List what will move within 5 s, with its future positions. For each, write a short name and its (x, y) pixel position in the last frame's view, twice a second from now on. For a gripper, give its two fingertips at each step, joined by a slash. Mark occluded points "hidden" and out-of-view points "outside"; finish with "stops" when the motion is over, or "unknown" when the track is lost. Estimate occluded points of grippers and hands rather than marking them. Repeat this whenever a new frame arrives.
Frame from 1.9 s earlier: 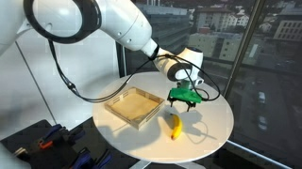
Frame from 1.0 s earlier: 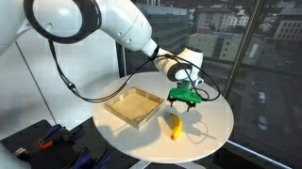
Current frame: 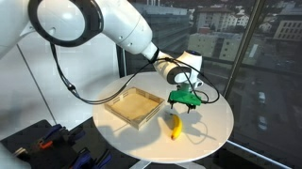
gripper: (187, 112)/(172, 108) (188, 113)/(173, 109) (188, 115)/(173, 111) (190, 118)/(175, 113) (190, 119)/(175, 115) (189, 121)/(173, 117) (188, 123)/(172, 118) (187, 123)/(172, 119) stops

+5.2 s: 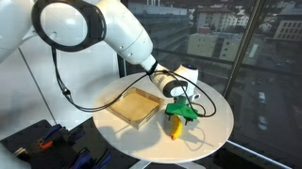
yellow banana: (177, 127) (177, 127) (177, 127) (177, 127) (177, 127) (177, 126) (177, 126) (178, 123) (180, 119) (182, 116) (182, 114)
gripper: (185, 124)/(170, 120) (185, 125)/(170, 121) (185, 126)/(170, 121) (185, 126)/(170, 122) (185, 127)/(169, 123) (180, 127)/(173, 125) (180, 127)/(174, 125) (182, 124)/(175, 123) (184, 120)/(177, 119) (186, 117)/(179, 116) (186, 115)/(179, 114)

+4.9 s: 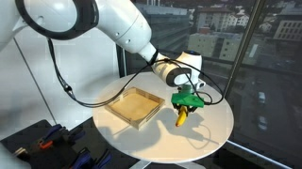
yellow banana: (182, 115) (180, 113) (179, 111) (179, 108) (179, 102) (180, 96) (177, 93) (173, 90) (169, 88) (163, 88) (156, 90)
gripper: (186, 115)/(179, 114) (184, 114)/(177, 113) (184, 113)/(177, 111) (184, 111)/(177, 109) (185, 103)/(177, 101) (186, 97)/(178, 95) (183, 95)/(176, 93) (179, 92)/(171, 90) (175, 90)/(167, 89) (168, 88)/(161, 87) (161, 91)/(154, 90)

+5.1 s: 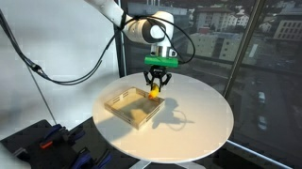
yellow banana: (154, 91) (151, 90) (151, 90) (151, 90) (151, 90) (150, 90) (148, 85) (145, 82) (142, 81) (139, 84) (138, 88)
gripper: (159, 92)/(152, 91) (156, 92)/(149, 91) (156, 92)/(149, 91) (156, 92)/(149, 91) (156, 92)/(149, 91) (156, 92)/(148, 91) (153, 86)/(146, 85) (149, 82)/(143, 82) (146, 81)/(140, 81) (143, 84)/(137, 83) (142, 87)/(135, 87)

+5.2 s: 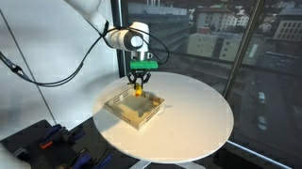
yellow banana: (138, 90) (138, 93) (139, 96) (138, 98) (137, 100) (140, 105) (145, 106) stops
gripper: (141, 89)/(135, 89) (142, 92)/(136, 93) (142, 95)/(136, 96) (141, 98)/(135, 99) (141, 100)/(135, 100) (142, 100)/(133, 100) (144, 98)/(131, 99) (145, 97)/(131, 98) (147, 89)/(133, 90) (147, 83)/(132, 84) (145, 79)/(130, 79)

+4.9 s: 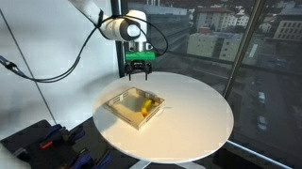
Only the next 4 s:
gripper: (146, 80)/(131, 80) (144, 76)/(129, 75) (143, 74)/(128, 72) (141, 73)/(127, 70) stops

